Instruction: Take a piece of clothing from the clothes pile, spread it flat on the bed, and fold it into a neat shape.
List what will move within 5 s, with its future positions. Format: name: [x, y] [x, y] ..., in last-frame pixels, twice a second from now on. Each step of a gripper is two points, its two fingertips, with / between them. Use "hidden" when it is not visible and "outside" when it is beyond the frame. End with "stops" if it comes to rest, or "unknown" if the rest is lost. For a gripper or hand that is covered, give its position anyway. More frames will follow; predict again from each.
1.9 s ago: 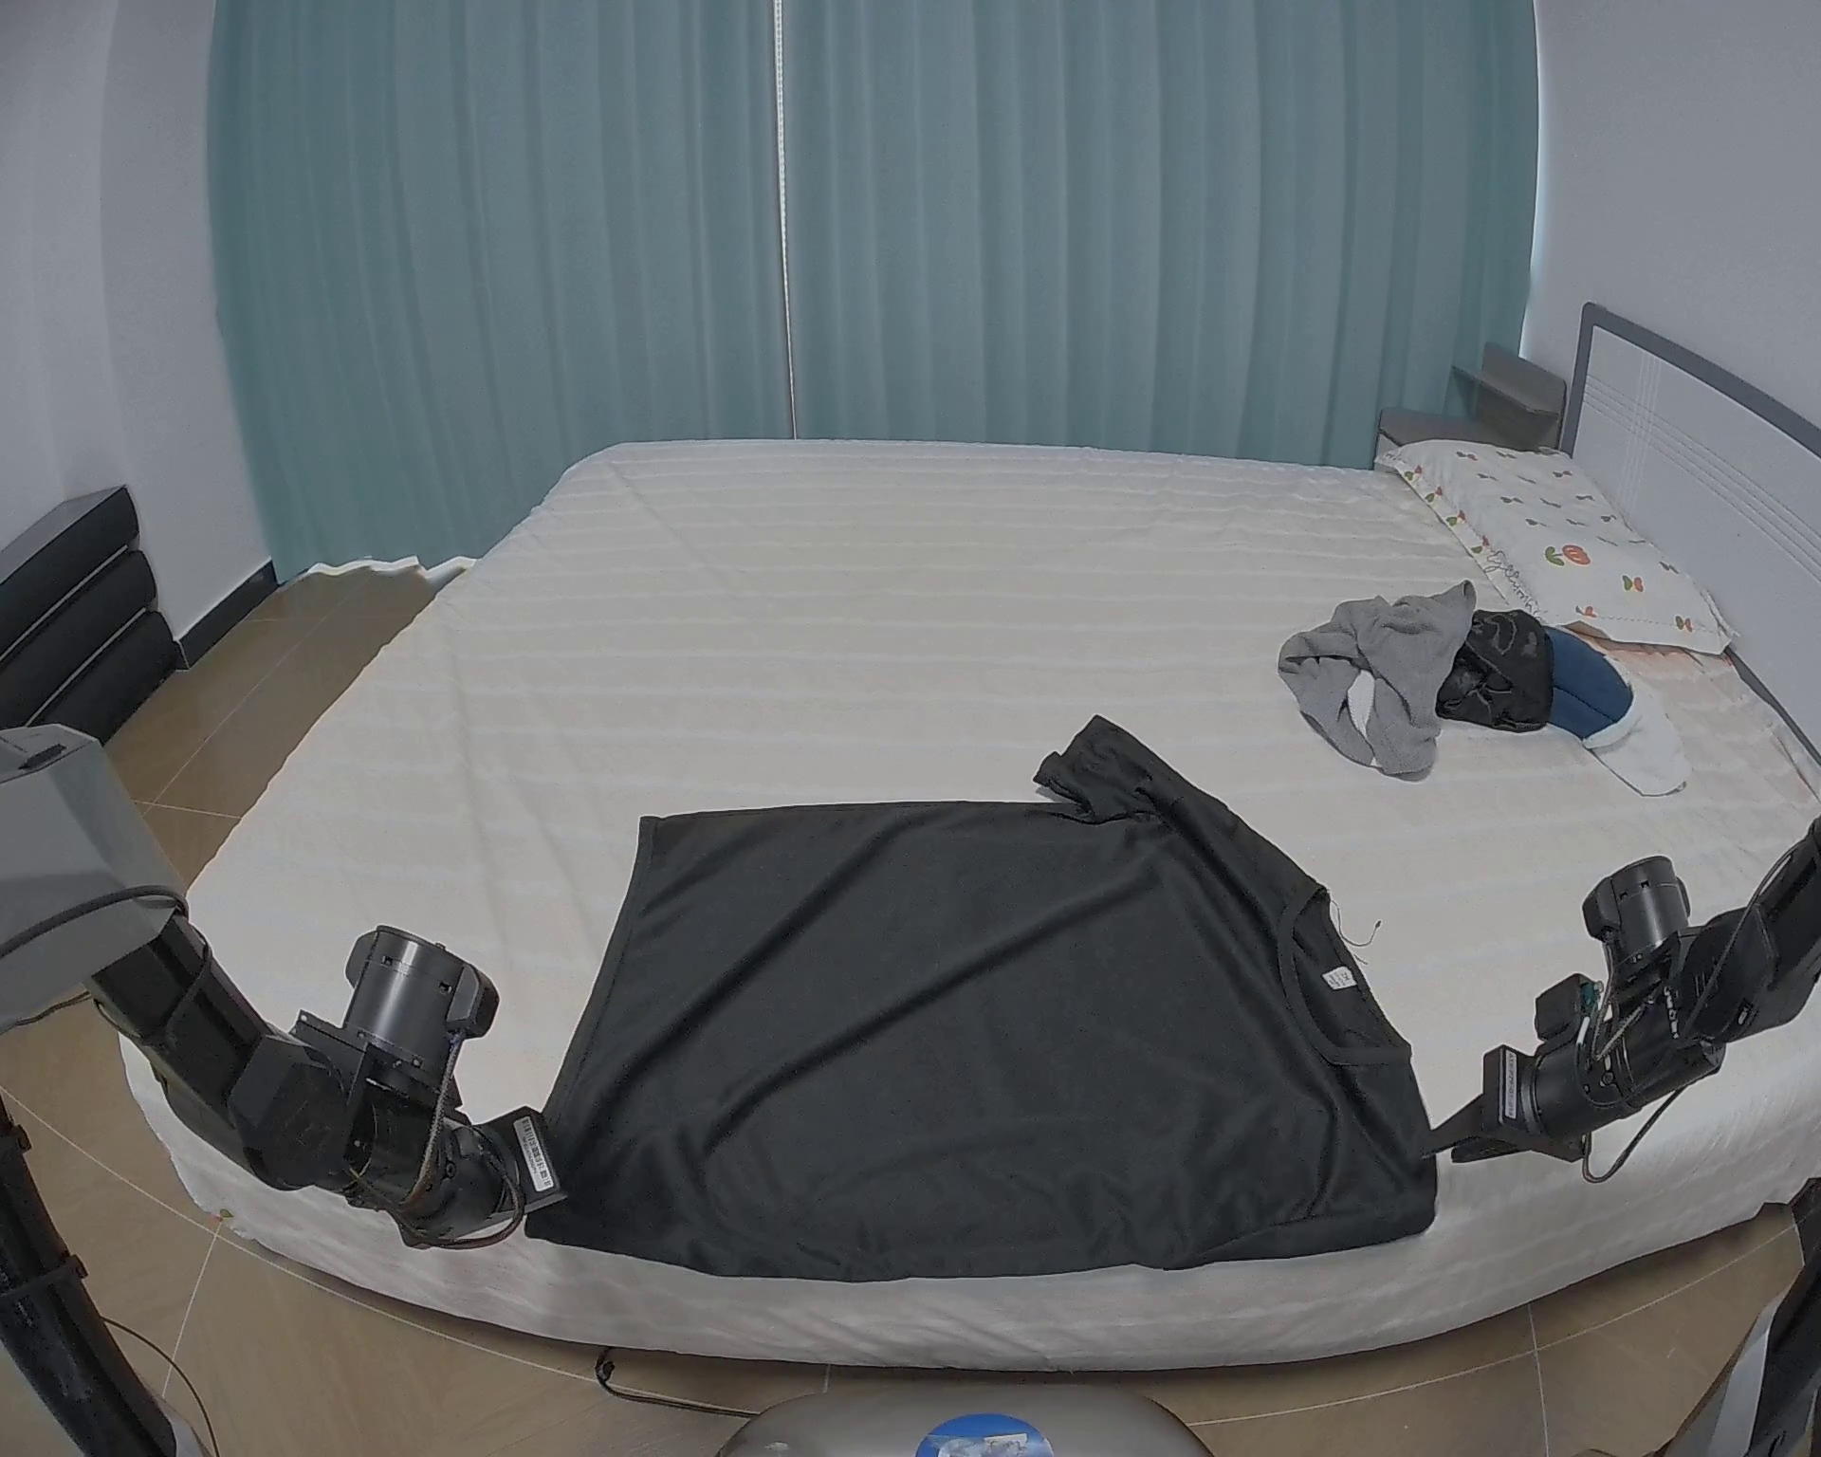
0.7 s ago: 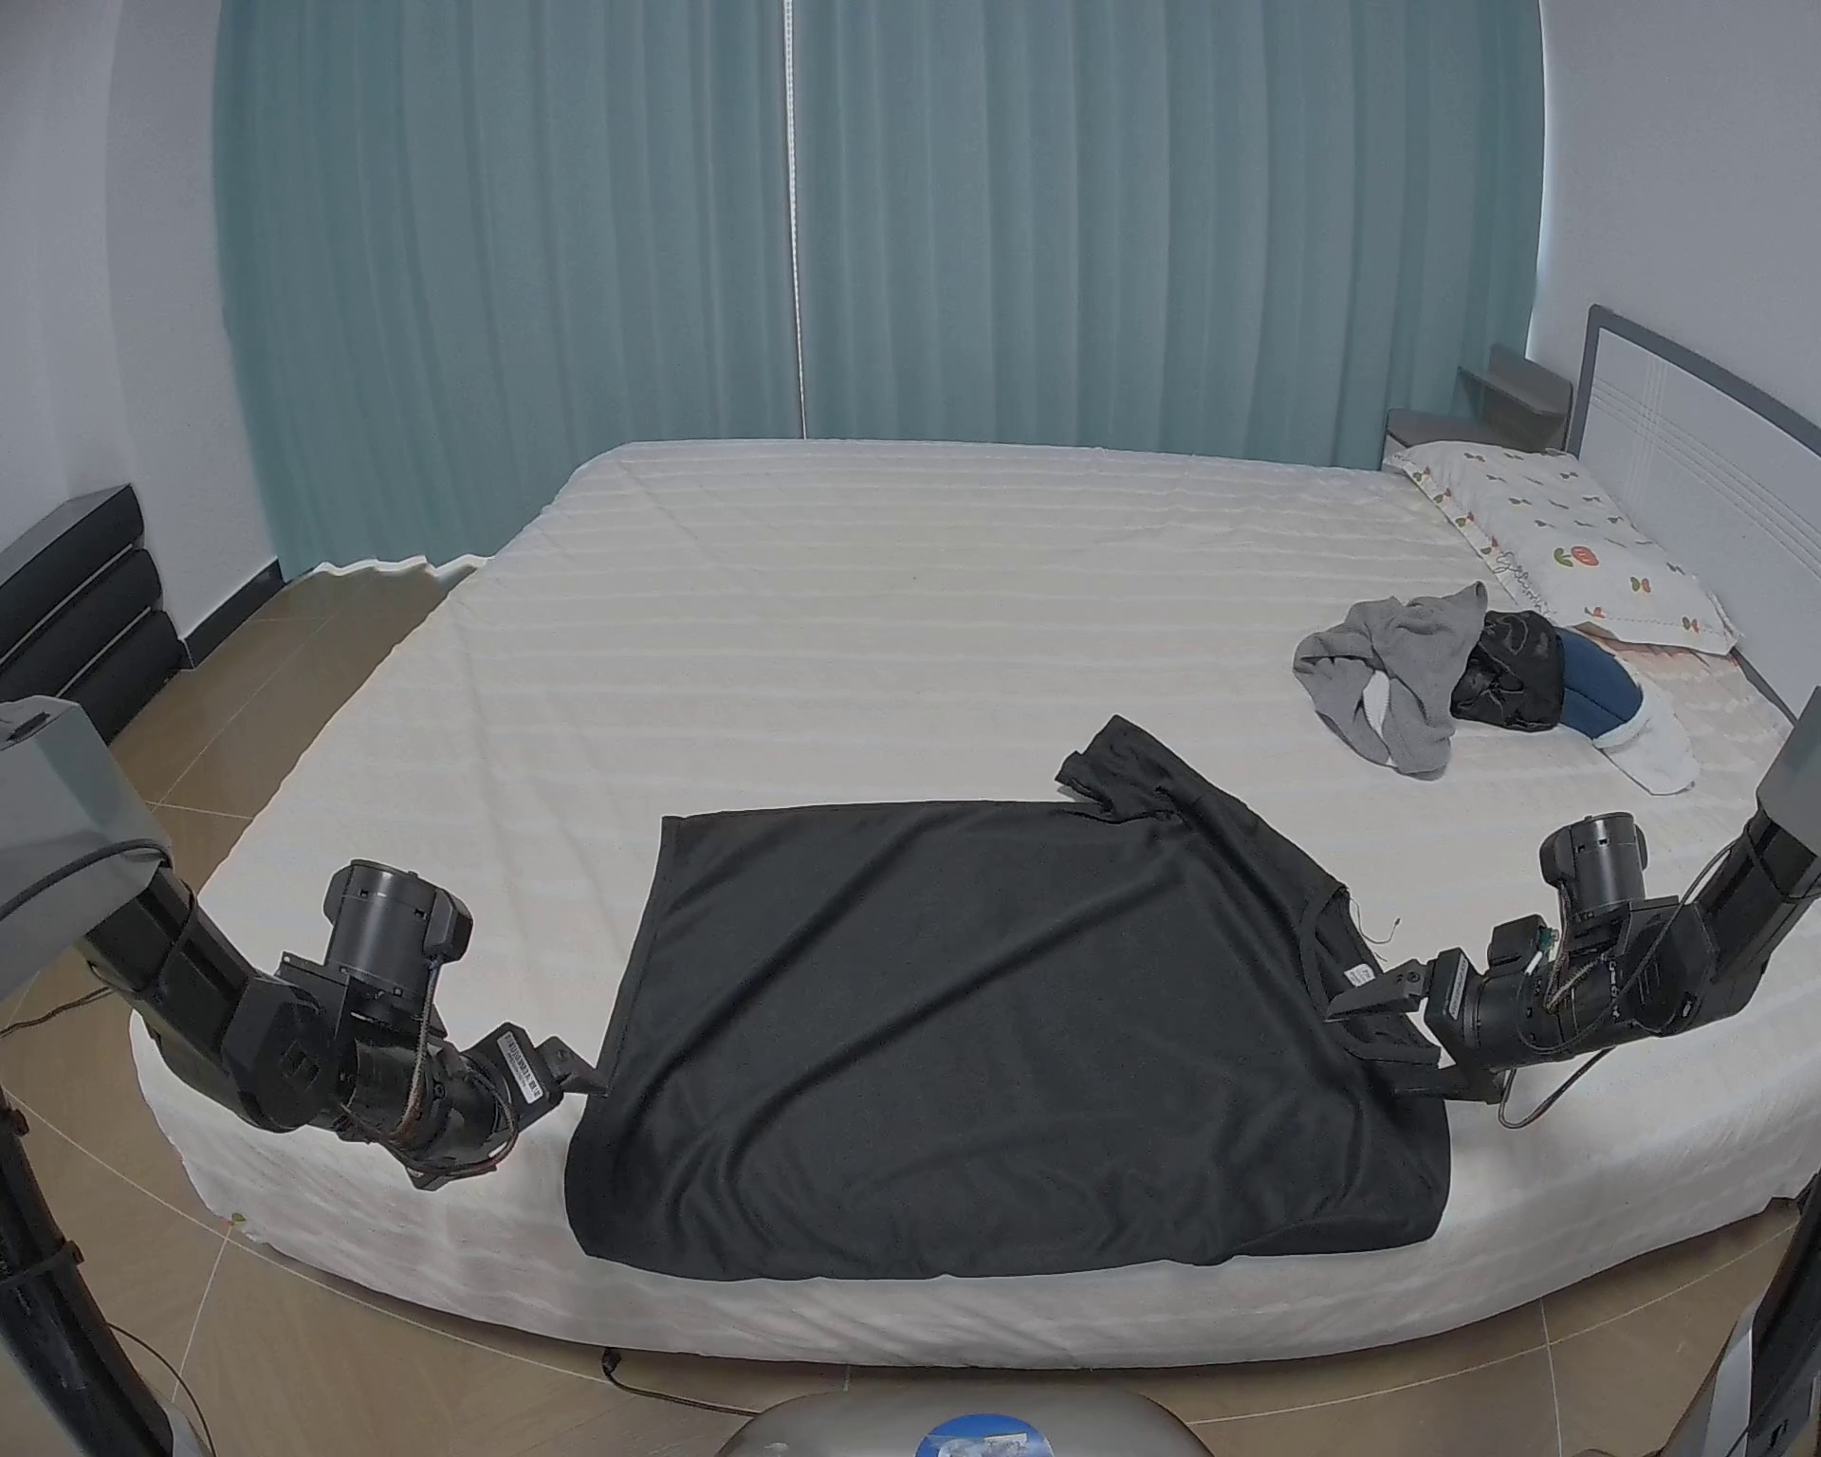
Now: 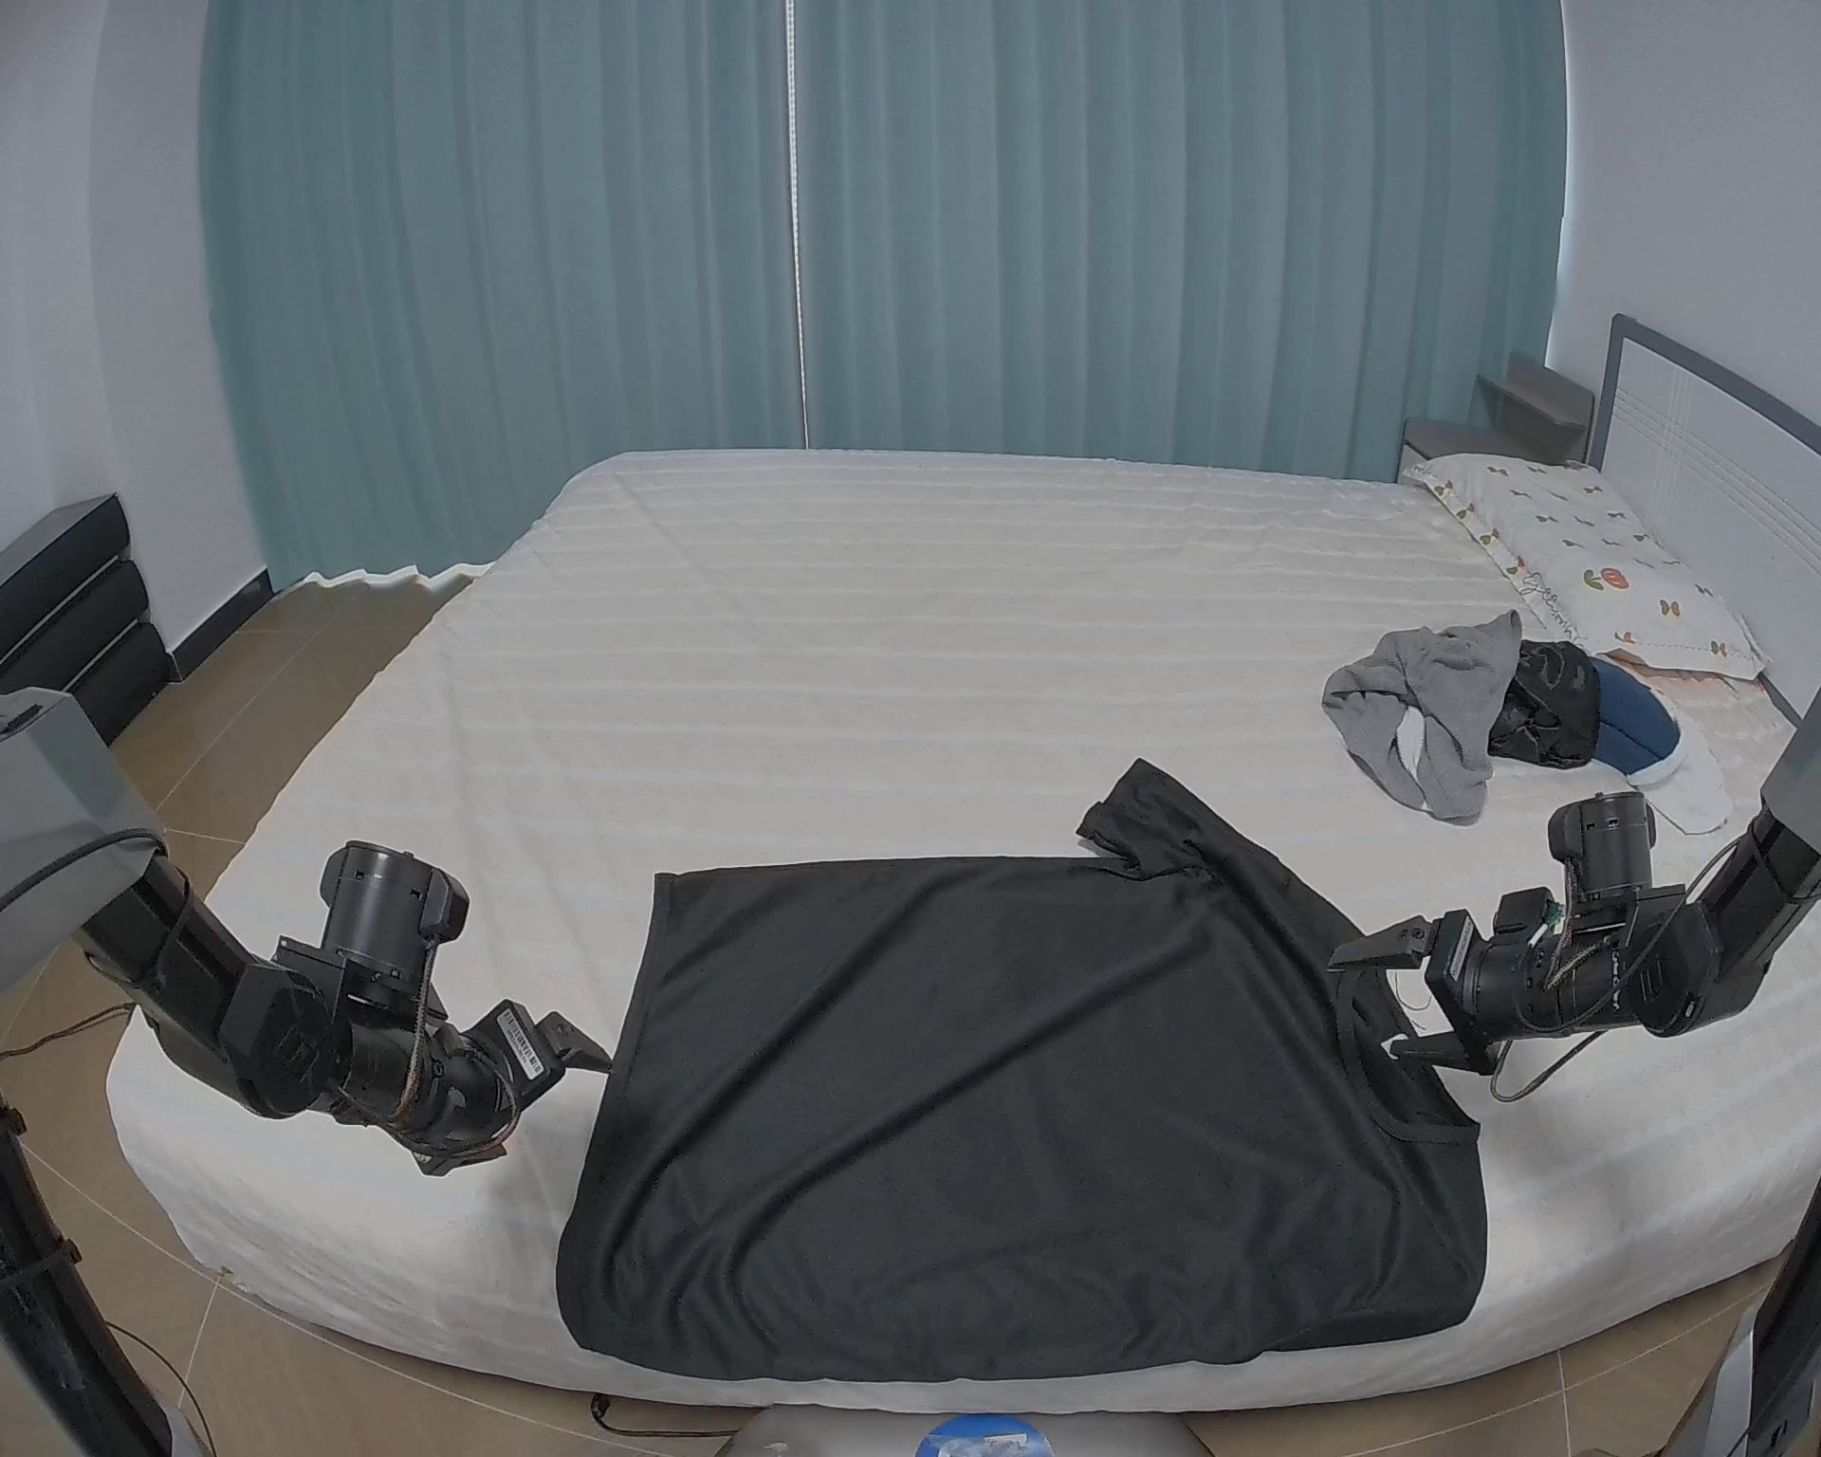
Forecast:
black t-shirt: [1030, 1113] [1026, 1127] [1008, 1129] [1002, 1135] [1002, 1135] [1002, 1135] [1005, 1132] [1009, 1128] [1010, 1127] [1004, 1111] [995, 1087]
robot's left gripper: [505, 1148]/[607, 1067] [513, 1142]/[611, 1055] [526, 1120]/[618, 1024] [535, 1107]/[624, 1006] [537, 1113]/[626, 1012] [539, 1095]/[626, 993] [556, 947]/[630, 845] [592, 902]/[659, 812] [637, 925]/[681, 879] [623, 862]/[628, 857] [593, 775]/[598, 770]
robot's right gripper: [1337, 945]/[1395, 1030] [1342, 909]/[1393, 1000] [1337, 858]/[1391, 946] [1261, 820]/[1324, 897] [1243, 827]/[1307, 895] [1271, 883]/[1284, 896] [1315, 850]/[1318, 854] [1330, 842]/[1332, 847] [1327, 844]/[1330, 848] [1341, 809]/[1343, 813] [1366, 747]/[1368, 751]

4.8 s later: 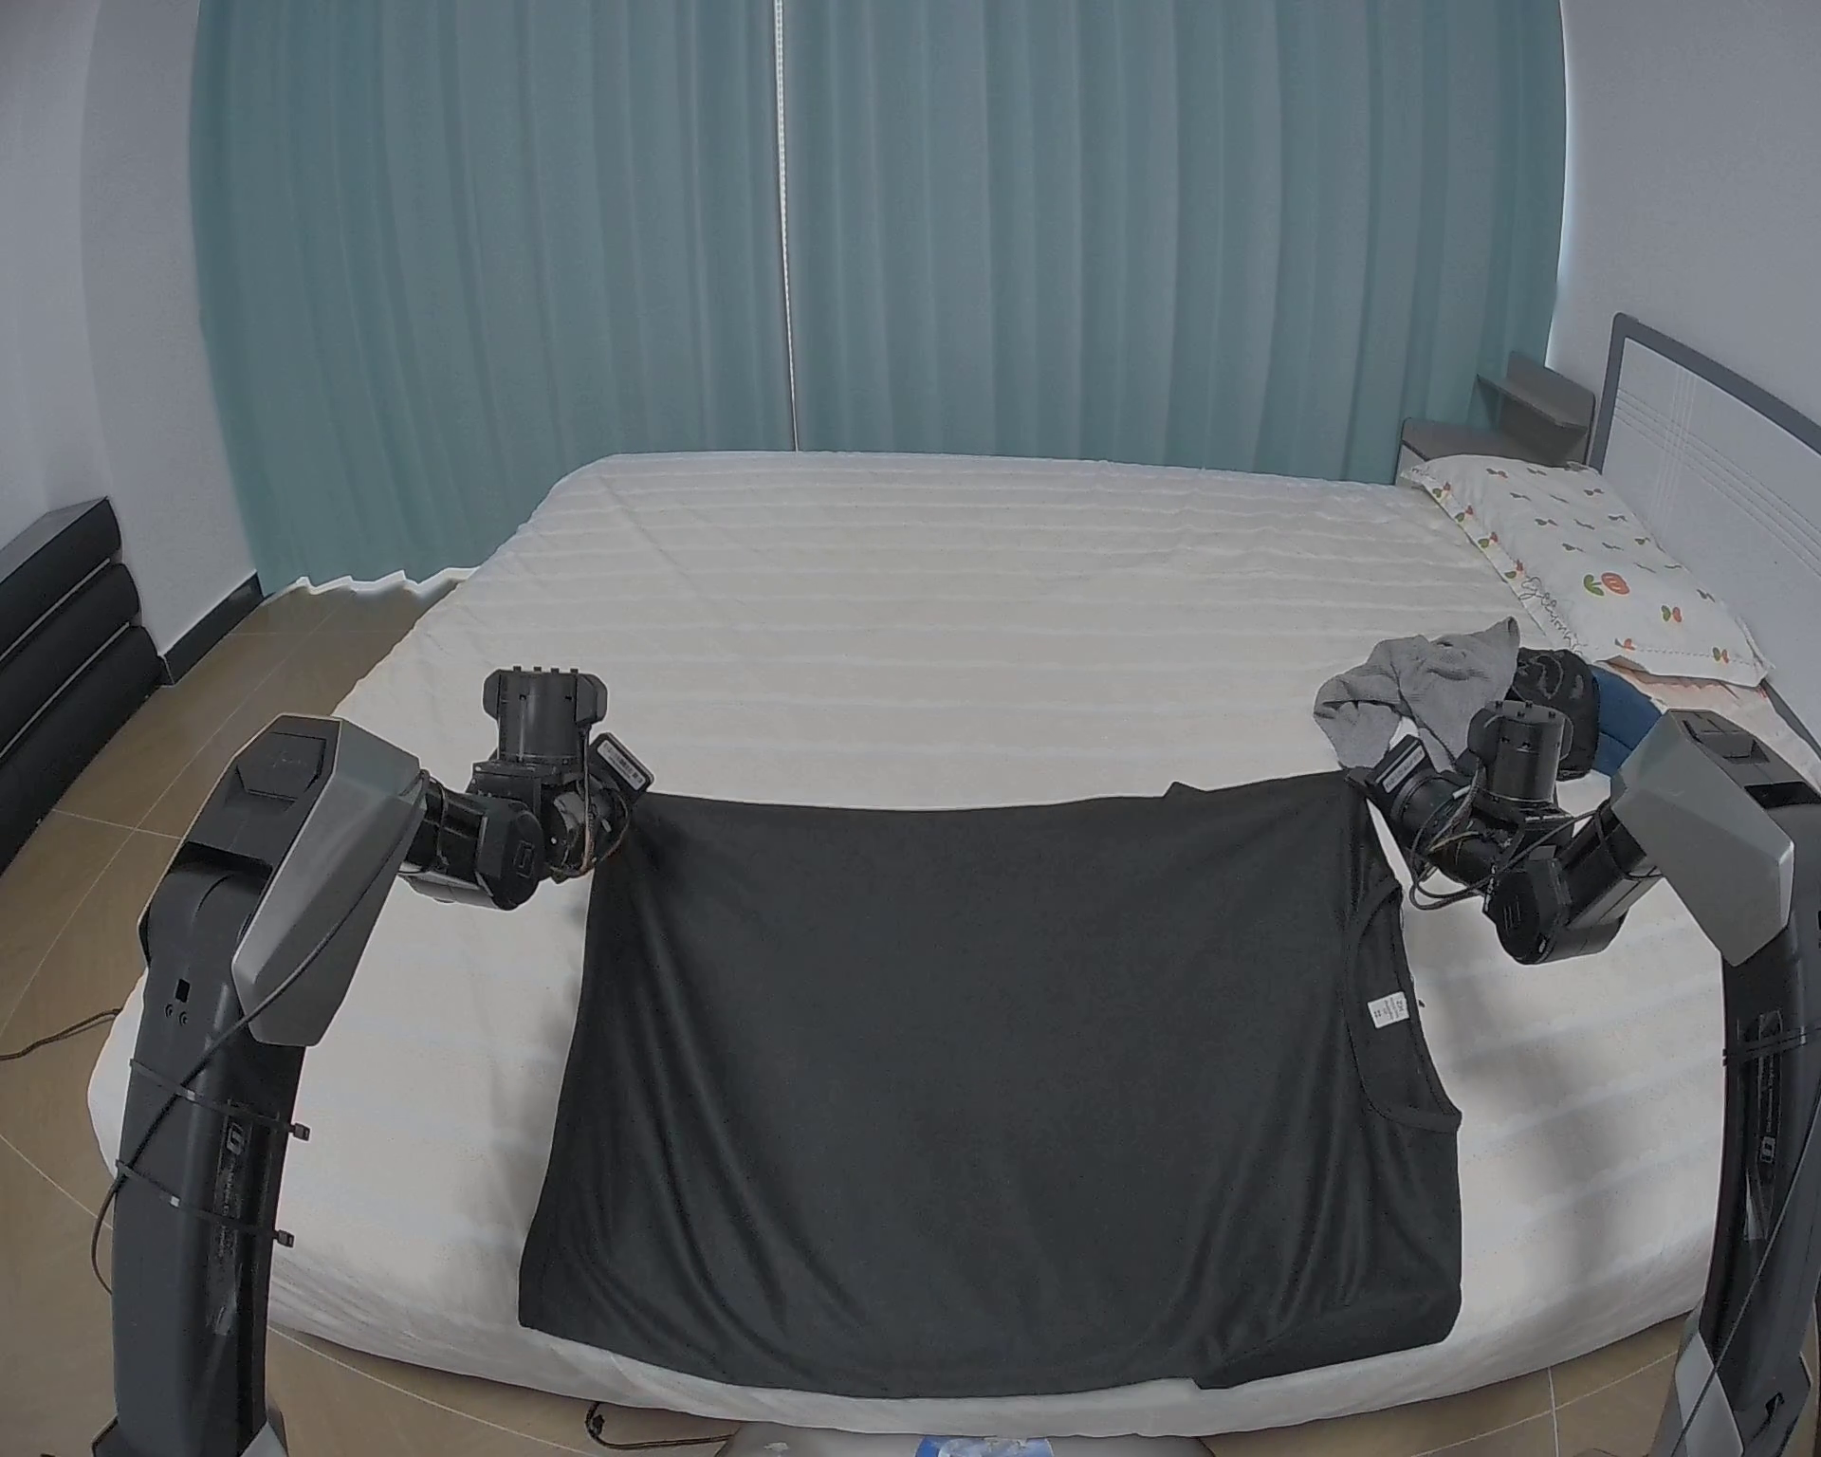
black t-shirt: [996, 1087] [993, 1087] [991, 1087] [990, 1087] [990, 1072] [986, 1005] [971, 988] [929, 997] stops
robot's left gripper: [601, 788]/[606, 783] [600, 805]/[605, 800] [574, 867]/[641, 795] [535, 898]/[605, 811] [517, 994]/[579, 888] [519, 1054]/[579, 945] [548, 1069]/[609, 958] [508, 1115]/[581, 1016] [467, 1170]/[551, 1086] [472, 1192]/[555, 1117] [494, 1153]/[500, 1148]
robot's right gripper: [1367, 756]/[1369, 760] [1352, 775]/[1355, 779] [1316, 776]/[1368, 846] [1353, 812]/[1403, 891] [1382, 893]/[1426, 984] [1382, 940]/[1423, 1035] [1381, 931]/[1421, 1024] [1359, 956]/[1401, 1045] [1348, 974]/[1393, 1061] [1347, 977]/[1391, 1064] [1337, 991]/[1390, 1069]

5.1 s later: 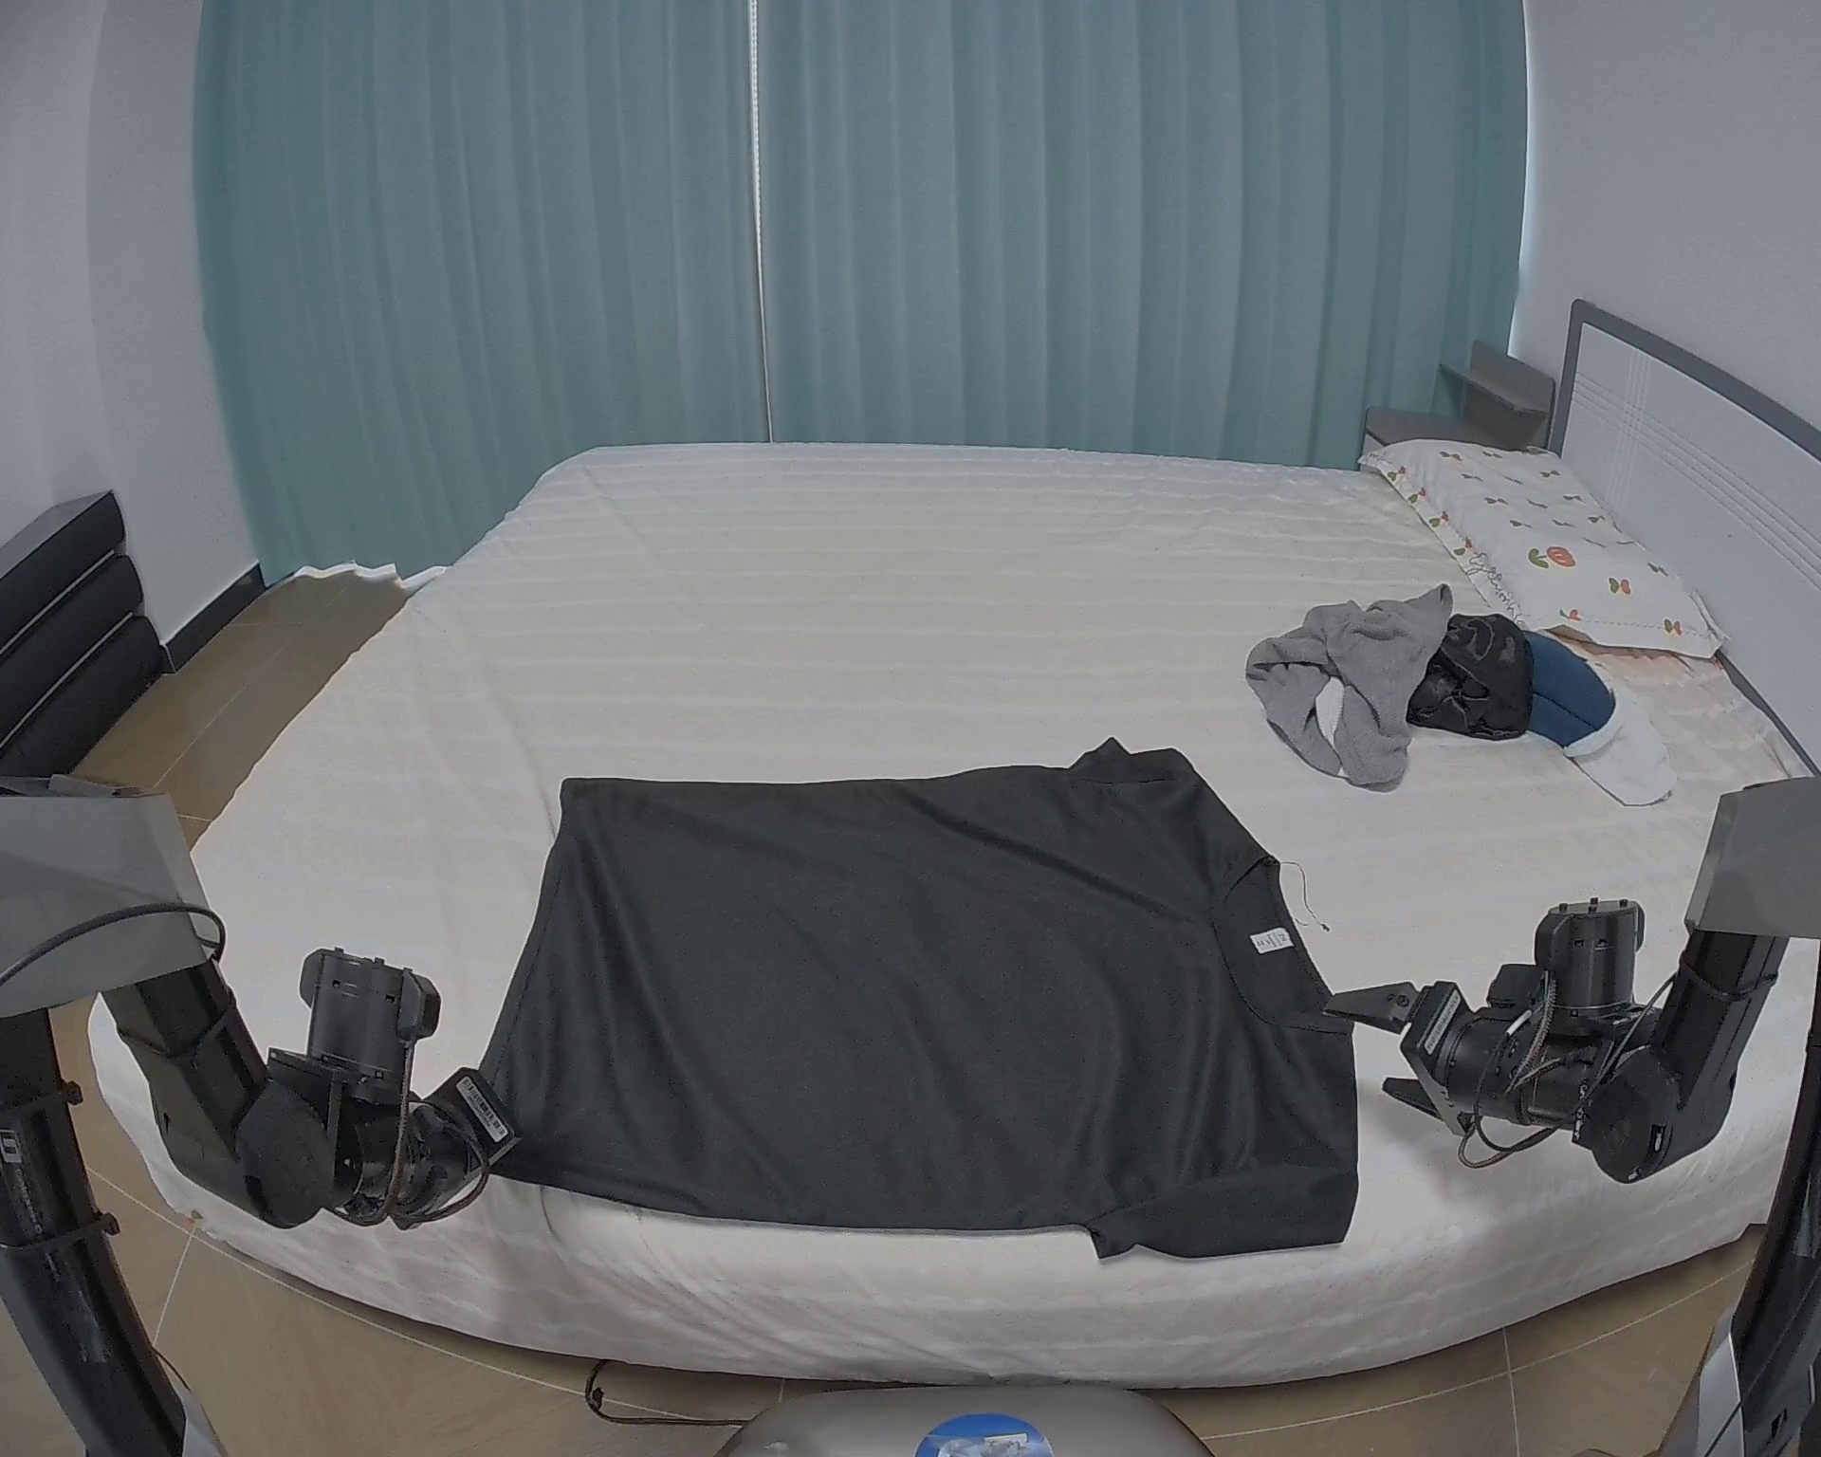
black t-shirt: [916, 996] [919, 993] [925, 987] [922, 965] [920, 942] [919, 933] [919, 933] [919, 933] [921, 937] [920, 970] [916, 1022]
robot's left gripper: [491, 1149]/[497, 1143] [486, 1124]/[492, 1119] [488, 1098]/[493, 1092] [480, 1017]/[484, 1010] [490, 1026]/[494, 1019] [491, 1032]/[495, 1025] [488, 1035]/[492, 1027] [488, 1034]/[492, 1027] [484, 1042]/[488, 1035] [442, 1060]/[448, 1055] [421, 1138]/[428, 1135]
robot's right gripper: [1334, 997]/[1389, 1073] [1312, 1035]/[1364, 1094] [1343, 1029]/[1346, 1032] [1331, 906]/[1334, 910] [1265, 872]/[1294, 901] [1271, 891]/[1332, 961] [1210, 1027]/[1282, 1079] [1185, 1022]/[1259, 1074] [1240, 1062]/[1245, 1064] [1328, 1157]/[1332, 1159] [1367, 1290]/[1371, 1291]

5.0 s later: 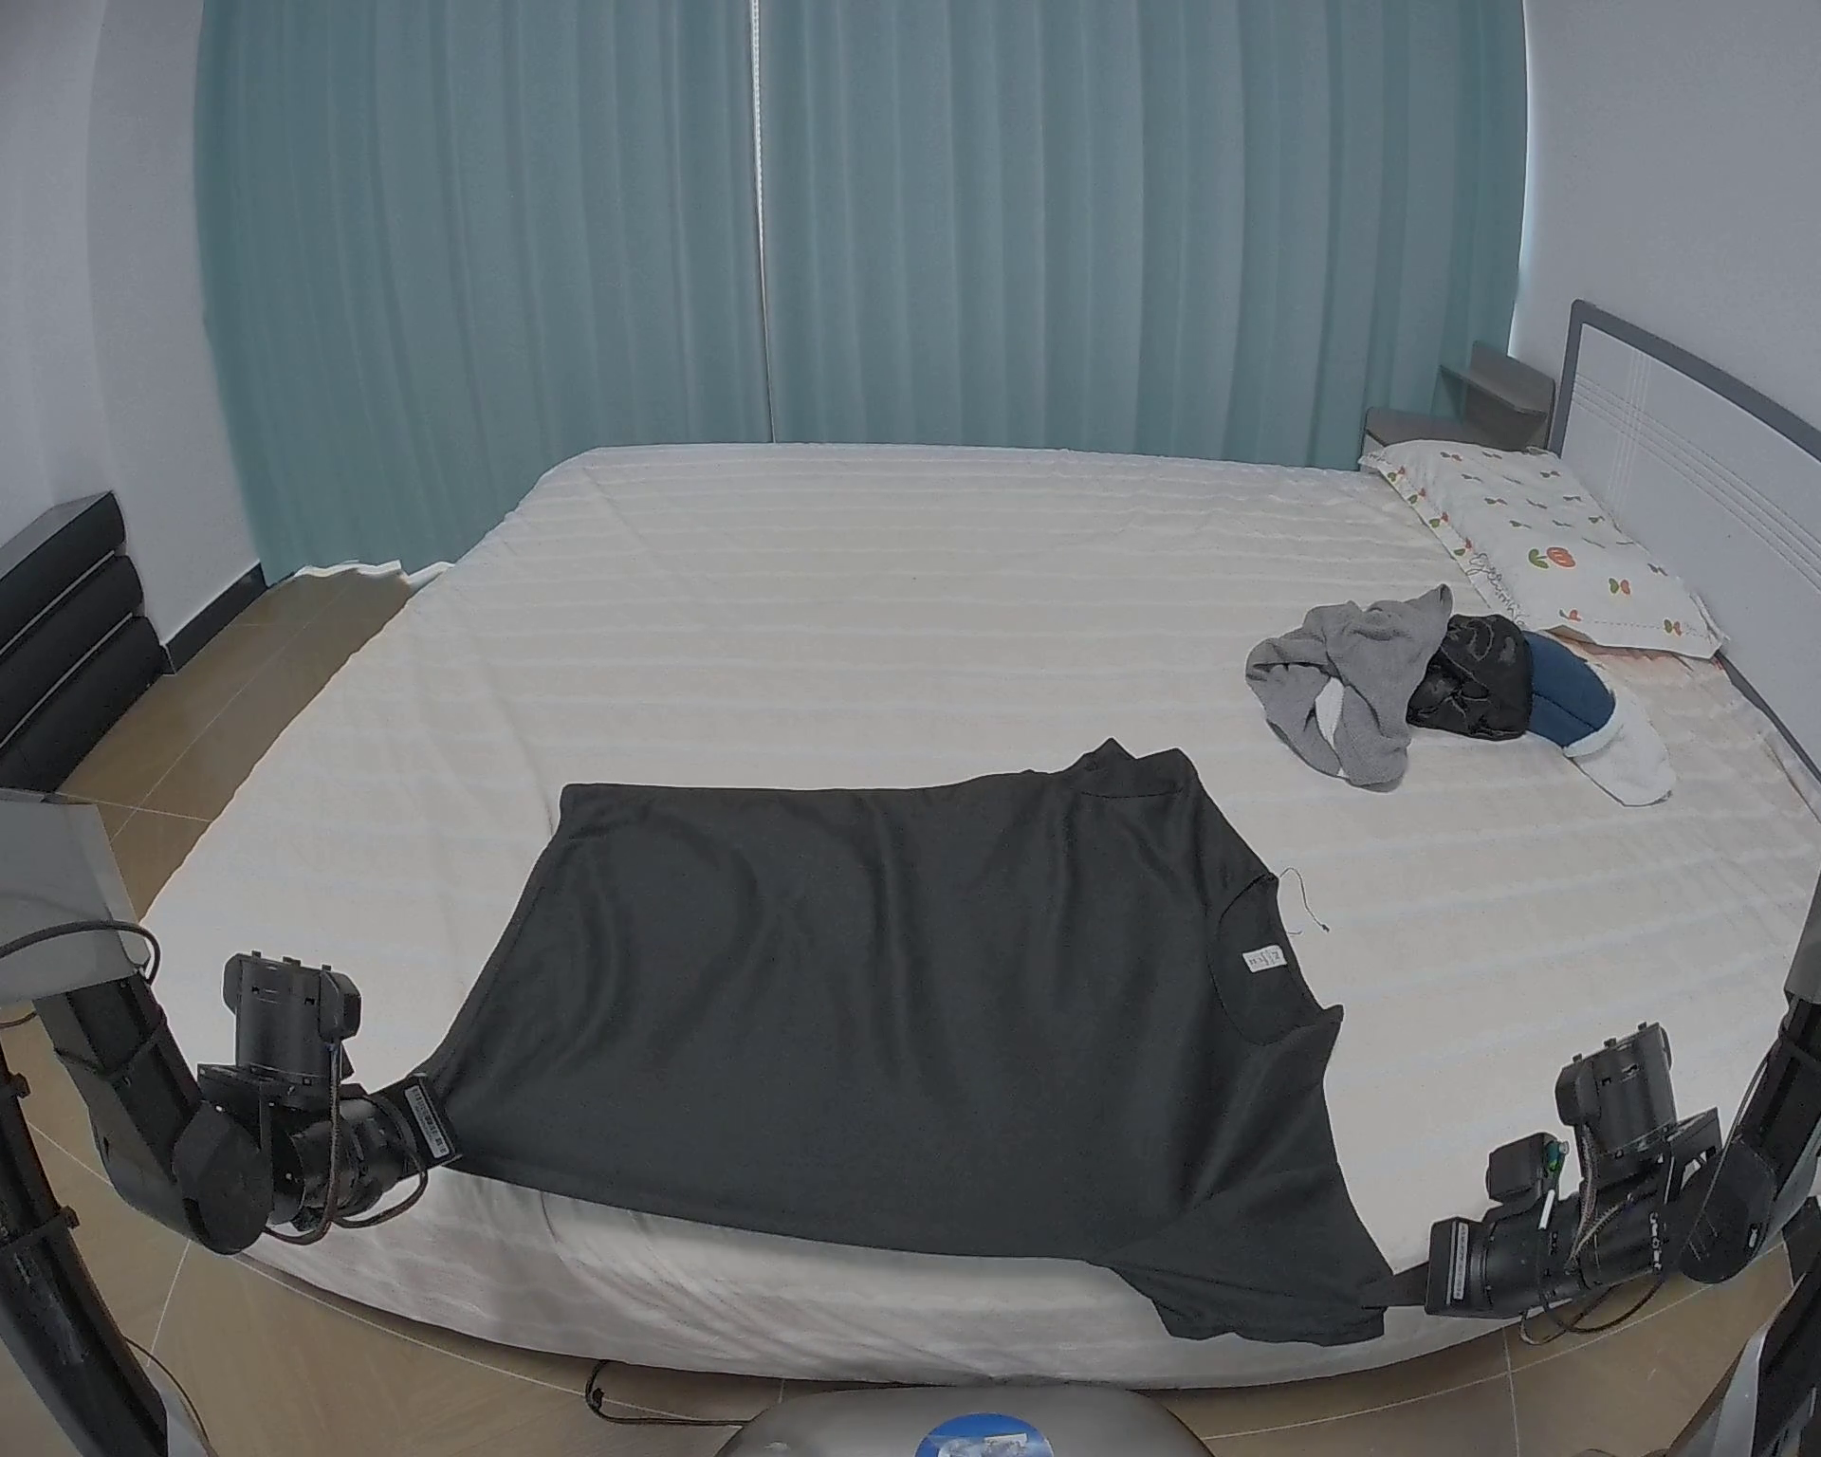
black t-shirt: [916, 1022] [913, 1044] [910, 1047] [910, 1047] [912, 1047] [914, 1047] [915, 1047] [936, 1047] [984, 1060] [997, 1089] [980, 1115]
robot's left gripper: [421, 1138]/[428, 1135] [417, 1197]/[467, 1185] [399, 1189]/[509, 1149] [409, 1154]/[504, 1091] [422, 1160]/[514, 1095] [422, 1162]/[515, 1097] [426, 1160]/[519, 1096] [426, 1153]/[514, 1083] [428, 1151]/[516, 1079] [434, 1150]/[522, 1078] [447, 1154]/[535, 1079]
robot's right gripper: [1367, 1290]/[1371, 1291] [1355, 1313]/[1367, 1313] [1305, 1167]/[1389, 1185] [1283, 1154]/[1367, 1170] [1337, 1168]/[1341, 1169] [1363, 1204]/[1367, 1204] [1330, 1184]/[1393, 1200] [1338, 1026]/[1391, 1095] [1340, 965]/[1380, 1047] stops

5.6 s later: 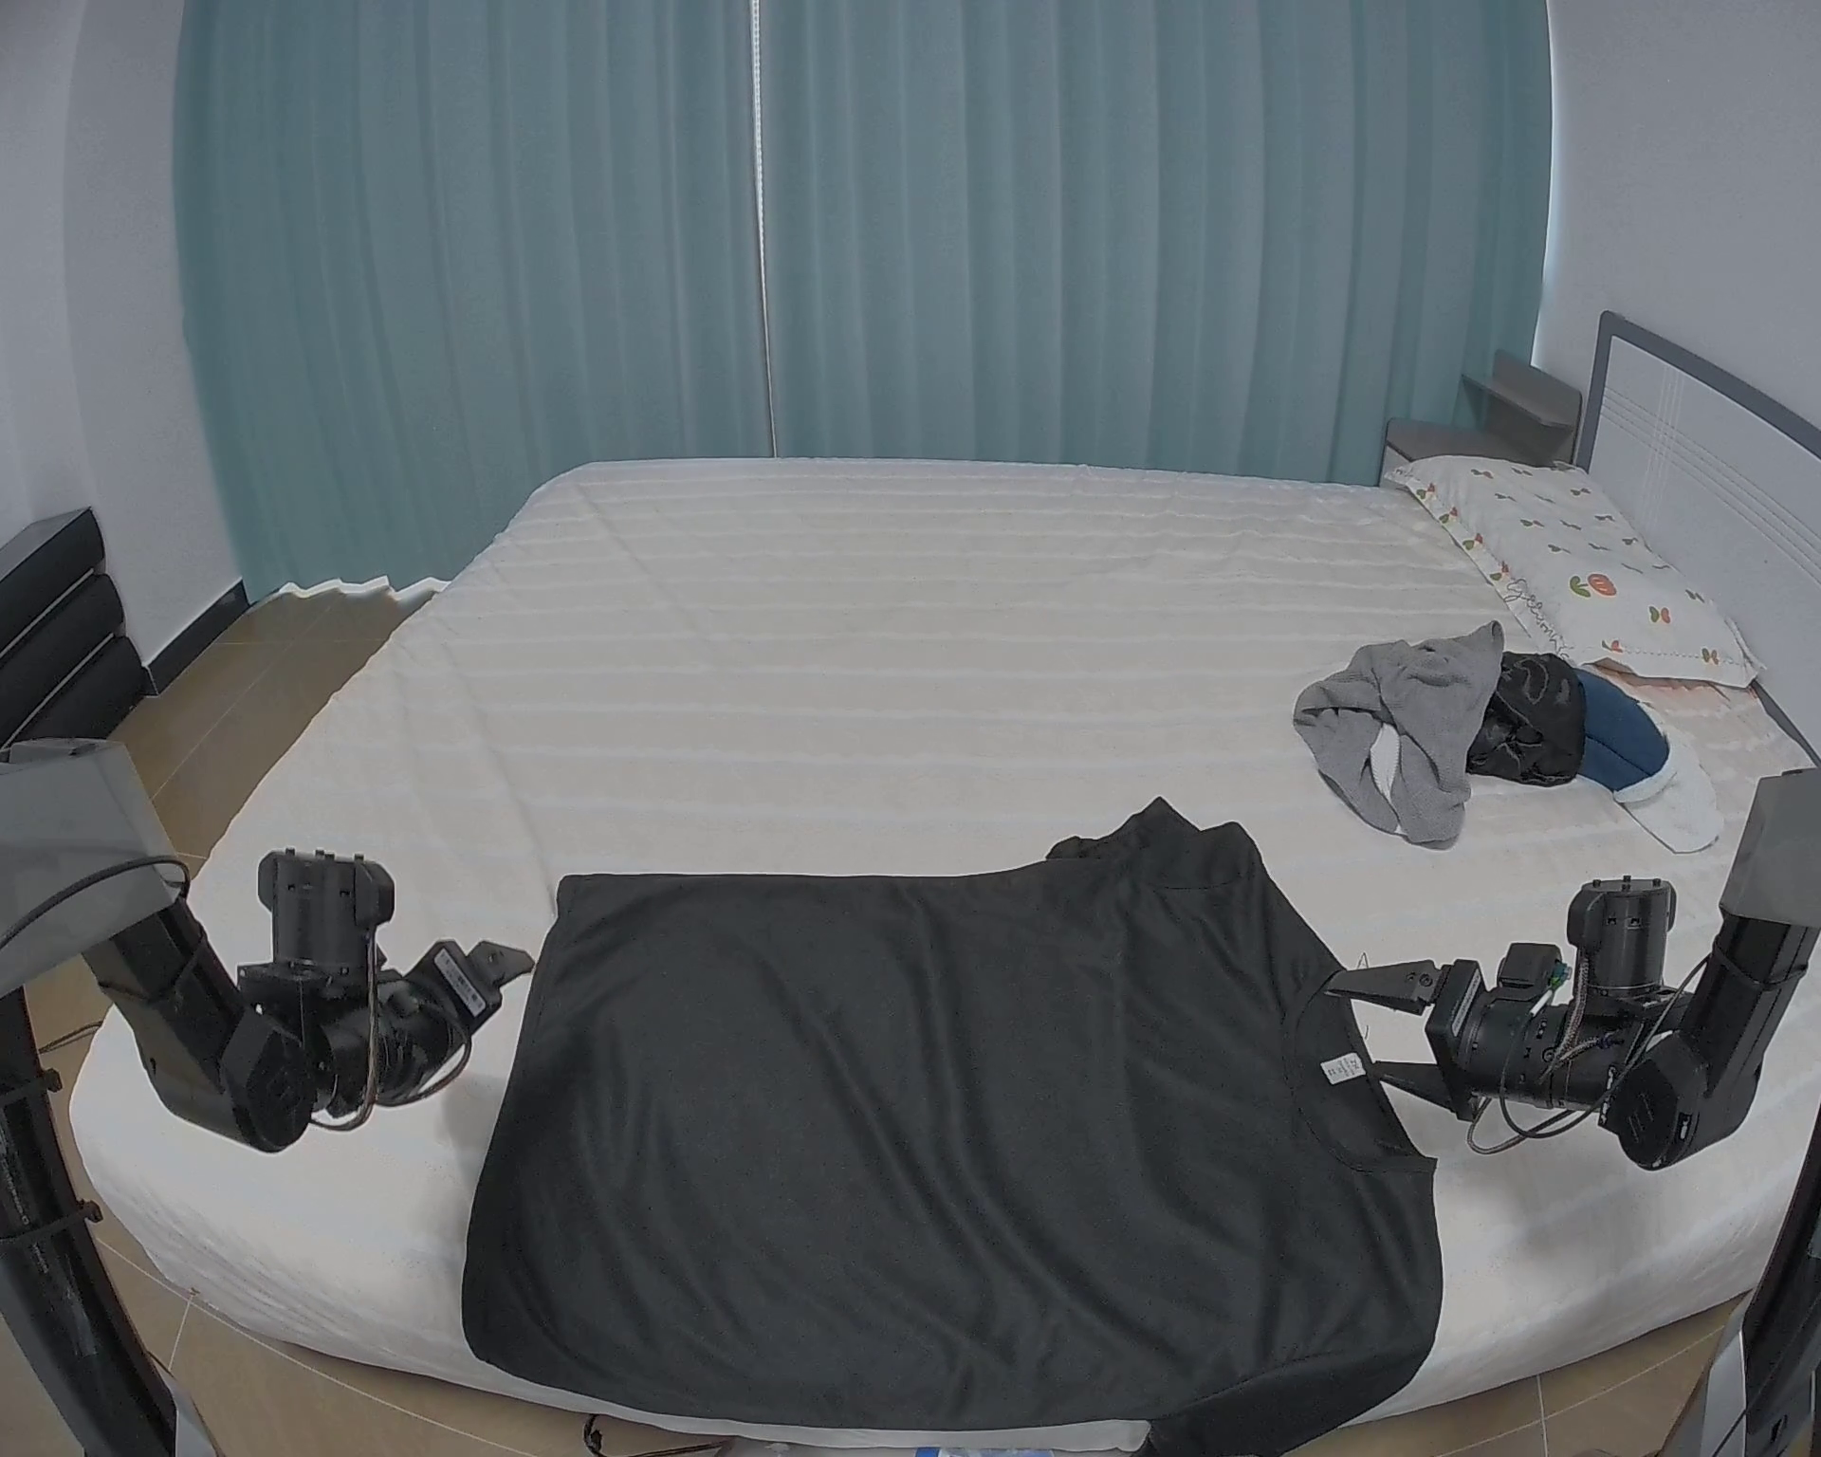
black t-shirt: [959, 1147] [959, 1147] [959, 1147] [959, 1147] [959, 1147] [959, 1145] [959, 1139] [959, 1112] [957, 1098] [956, 1110] [956, 1118]
robot's left gripper: [447, 1029]/[528, 946] [512, 876]/[588, 793] [559, 895]/[622, 814] [558, 910]/[622, 830] [580, 872]/[584, 867] [563, 851]/[567, 846] [560, 853]/[564, 848] [553, 827]/[556, 822] [556, 823]/[559, 818] [563, 838]/[568, 831] [534, 873]/[592, 793]
robot's right gripper: [1338, 973]/[1378, 1055] [1330, 985]/[1372, 1066] [1321, 1002]/[1364, 1081] [1321, 984]/[1365, 1062] [1300, 851]/[1353, 929] [1237, 770]/[1302, 835] [1220, 822]/[1237, 836] [1260, 739]/[1264, 742] [1265, 713]/[1269, 716] [1234, 761]/[1265, 783] [1231, 743]/[1298, 795]

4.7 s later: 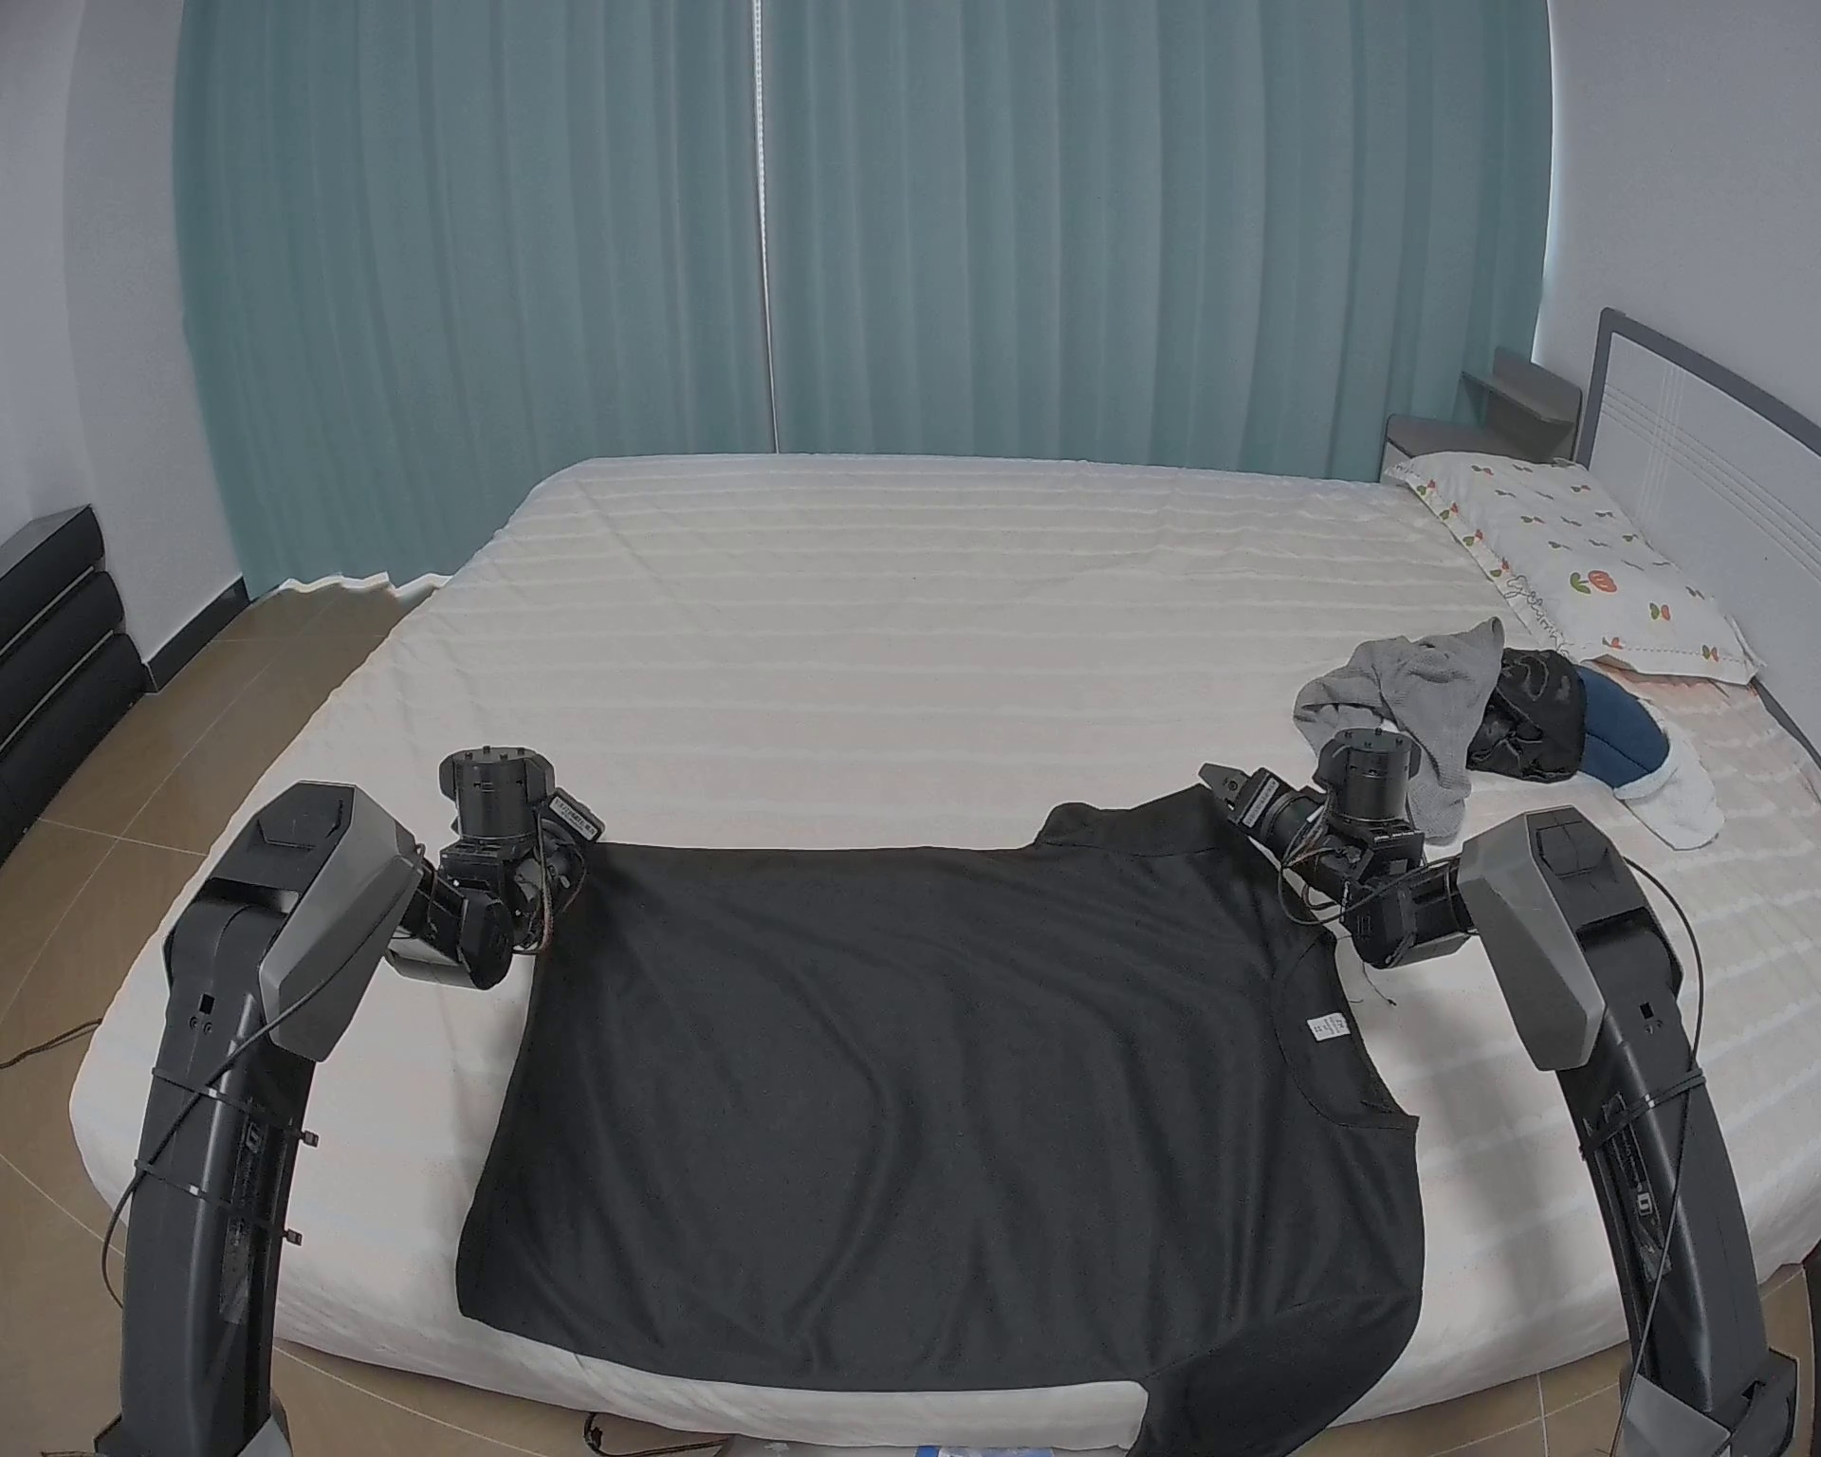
black t-shirt: [956, 1118] [956, 1118] [956, 1118] [957, 1116] [959, 1112] [957, 1114] [956, 1115] [956, 1115] [958, 1054] [959, 1018] [942, 1002]
robot's left gripper: [547, 862]/[587, 808] [531, 874]/[585, 789] [519, 860]/[573, 772] [517, 858]/[571, 770] [517, 860]/[571, 772] [516, 865]/[570, 776] [504, 871]/[561, 778] [495, 963]/[557, 864] [482, 1102]/[539, 998] [490, 1142]/[548, 1037] [496, 1155]/[556, 1052]
robot's right gripper: [1213, 758]/[1280, 807] [1238, 755]/[1305, 808] [1218, 800]/[1278, 845] [1266, 813]/[1269, 816] [1282, 781]/[1285, 783] [1255, 763]/[1311, 807] [1271, 792]/[1336, 855] [1309, 887]/[1374, 965] [1320, 977]/[1375, 1068] [1325, 974]/[1376, 1063] [1321, 1001]/[1372, 1086]

